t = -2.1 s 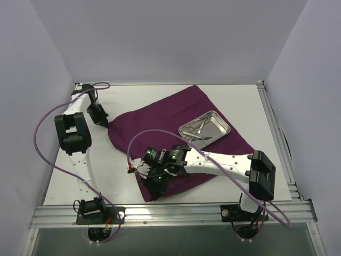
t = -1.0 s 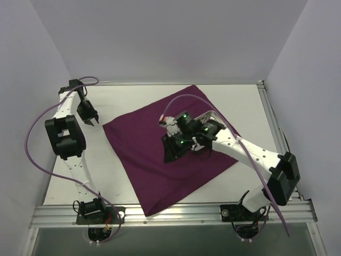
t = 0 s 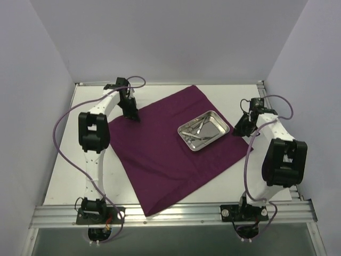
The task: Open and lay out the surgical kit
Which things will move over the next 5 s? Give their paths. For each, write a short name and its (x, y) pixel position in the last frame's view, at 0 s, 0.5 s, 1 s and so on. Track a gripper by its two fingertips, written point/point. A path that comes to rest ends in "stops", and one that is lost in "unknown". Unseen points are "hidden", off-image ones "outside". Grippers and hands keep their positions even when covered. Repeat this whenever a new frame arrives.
steel instrument tray: (204, 131) (204, 131) (204, 126) (203, 124) stops
steel tweezers: (194, 136) (194, 136) (194, 132) stops
left gripper: (137, 122)/(140, 121) (139, 125)/(141, 124) (139, 122)/(141, 121) (136, 121)/(139, 120) (141, 129)/(144, 128) (145, 143)/(148, 142) (148, 149)/(150, 148) (153, 157)/(157, 156) (152, 159)/(157, 159) (152, 164)/(156, 163) (152, 167)/(156, 166)
right gripper: (232, 134)/(234, 135) (229, 139)/(231, 141) (228, 134)/(230, 135) (232, 130)/(234, 131) (231, 130)/(233, 131) (233, 137)/(236, 138) (248, 144)/(252, 147) (245, 131)/(253, 137) (237, 127)/(246, 134) (237, 132)/(245, 137) (242, 138)/(246, 139)

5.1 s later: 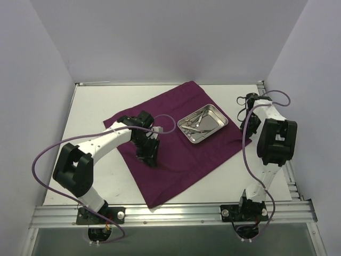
purple cloth wrap: (175, 141) (177, 143) (180, 148) stops
steel instrument tray: (202, 124) (203, 124) (205, 126) (205, 126) (205, 126) (204, 124) (195, 122) stops
left gripper: (152, 167)/(156, 166) (153, 172)/(158, 171) (149, 175)/(155, 176) (142, 152)/(144, 151) (135, 137)/(138, 136) (132, 129)/(134, 128) (130, 127)/(133, 126) (129, 127)/(132, 126) (129, 127)/(131, 126) (129, 127)/(131, 126) (125, 128)/(128, 127)
right gripper: (243, 139)/(246, 140) (256, 152)/(259, 154) (256, 145)/(259, 148) (234, 134)/(236, 135) (227, 139)/(229, 140) (230, 128)/(232, 130) (209, 113)/(211, 114) (187, 118)/(189, 120) (154, 142)/(156, 143) (153, 163)/(155, 164) (154, 161)/(156, 162)

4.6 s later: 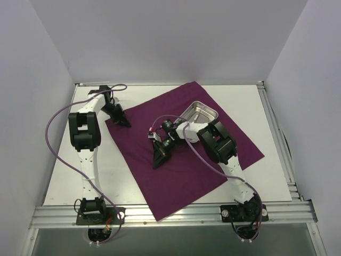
left gripper: (128, 127)/(131, 126) (124, 129)/(127, 127) (123, 125)/(126, 124) (125, 123)/(128, 122) (126, 122)/(128, 121) (119, 121)/(123, 120) (117, 126)/(121, 124) (116, 124)/(119, 123) (114, 125)/(117, 124) (114, 128)/(117, 127) (115, 131)/(117, 130)
right gripper: (153, 168)/(155, 169) (154, 159)/(156, 160) (137, 146)/(139, 148) (134, 152)/(136, 153) (136, 163)/(138, 165) (146, 170)/(149, 171) (157, 173)/(160, 174) (169, 181)/(172, 182) (159, 170)/(161, 171) (156, 174)/(159, 175) (159, 186)/(161, 186)

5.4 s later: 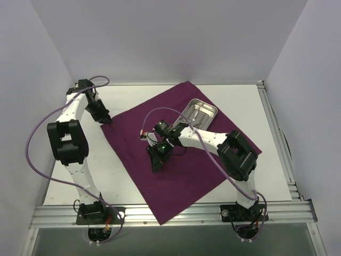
left gripper: (110, 124)/(112, 123) (118, 132)/(121, 131) (118, 139)/(120, 138) (117, 137)/(120, 136) (119, 142)/(122, 141) (119, 146)/(122, 145) (112, 143)/(115, 141) (118, 149)/(121, 147) (118, 155)/(120, 153) (118, 147)/(123, 145) (121, 130)/(134, 127)
right gripper: (152, 172)/(155, 172) (152, 177)/(154, 178) (162, 190)/(164, 191) (156, 171)/(158, 171) (152, 177)/(154, 178) (157, 196)/(159, 197) (165, 182)/(168, 183) (149, 165)/(151, 166) (167, 172)/(169, 173) (191, 149)/(196, 151) (202, 118)/(212, 124)

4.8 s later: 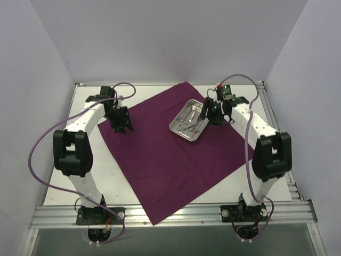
steel instrument tray: (192, 120) (192, 120) (192, 120) (191, 120) (191, 121) (190, 125) (187, 129) (178, 138) (163, 152) (157, 168) (156, 178)
steel tweezers: (192, 117) (192, 117) (192, 117) (191, 117) (191, 118) (193, 125) (192, 130) (183, 138) (170, 151) (164, 166) (163, 175)
left gripper: (124, 133)/(133, 131) (116, 124)/(135, 121) (108, 121)/(129, 117) (106, 121)/(127, 116) (103, 123)/(124, 116) (105, 123)/(126, 117) (107, 123)/(127, 117) (107, 125)/(127, 118) (108, 126)/(127, 120) (107, 129)/(126, 123) (107, 133)/(126, 126)
right gripper: (200, 119)/(209, 125) (205, 115)/(219, 121) (203, 120)/(214, 124) (203, 121)/(210, 124) (205, 122)/(208, 123) (203, 122)/(206, 123) (199, 123)/(202, 124) (187, 128)/(190, 128) (171, 138)/(174, 138) (163, 153)/(166, 153) (162, 162)/(165, 162)

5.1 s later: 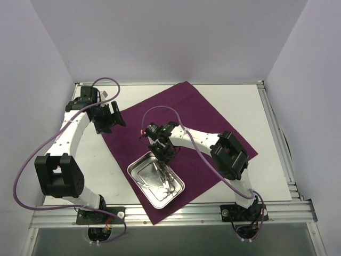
steel tweezers: (163, 177) (161, 175) (160, 175) (160, 175) (160, 175) (160, 175) (159, 175) (159, 175) (160, 172) (162, 166) (166, 158)
left gripper: (107, 133)/(126, 126) (107, 135)/(125, 128) (107, 140)/(126, 132) (115, 147)/(133, 139) (132, 162)/(149, 156) (146, 169)/(158, 166) (151, 170)/(158, 168) (153, 170)/(157, 169) (155, 165)/(158, 163) (157, 156)/(159, 155) (160, 148)/(163, 146)
right gripper: (162, 163)/(165, 163) (161, 164)/(165, 163) (159, 166)/(167, 164) (161, 149)/(181, 146) (178, 146)/(198, 143) (191, 142)/(209, 139) (199, 141)/(217, 139) (203, 141)/(219, 140) (195, 144)/(208, 142) (181, 147)/(191, 146) (173, 155)/(178, 154)

